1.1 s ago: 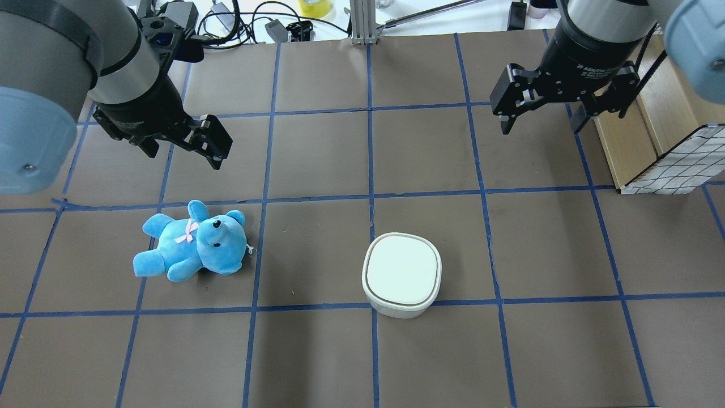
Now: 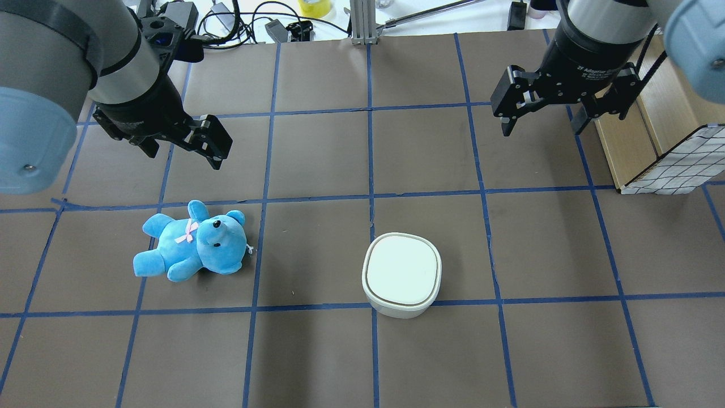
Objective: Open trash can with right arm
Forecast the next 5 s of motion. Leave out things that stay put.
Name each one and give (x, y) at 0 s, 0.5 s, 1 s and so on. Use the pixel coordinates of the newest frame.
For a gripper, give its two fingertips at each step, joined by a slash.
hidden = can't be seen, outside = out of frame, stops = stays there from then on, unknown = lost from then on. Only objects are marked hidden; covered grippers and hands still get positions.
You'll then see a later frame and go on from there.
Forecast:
robot's right gripper: (509, 131)/(574, 130) (509, 132)/(575, 132) (509, 133)/(574, 133) (508, 134)/(574, 134) (507, 138)/(571, 139) (506, 145)/(567, 146) (515, 158)/(543, 160) (502, 191)/(502, 191) (466, 223)/(466, 223) (441, 252)/(441, 252) (436, 267)/(436, 267)

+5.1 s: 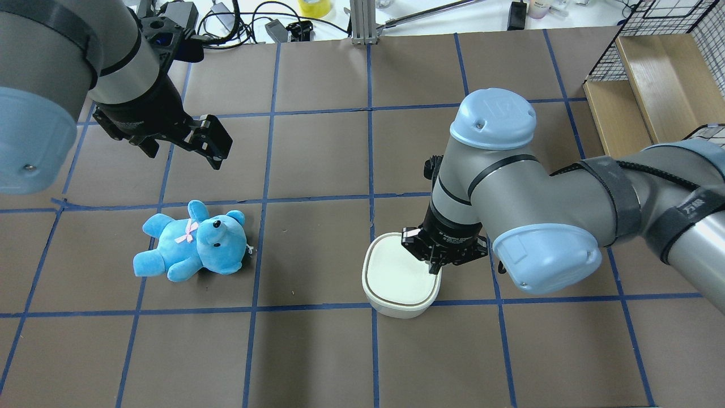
robot's right gripper: (435, 267)/(435, 268) (432, 276)/(432, 276) (432, 281)/(432, 281) (432, 281)/(432, 281) (424, 245)/(434, 247) (433, 179)/(486, 184) (470, 155)/(531, 157) (537, 137)/(603, 137) (550, 129)/(618, 131) (541, 129)/(609, 133) (538, 130)/(605, 133)

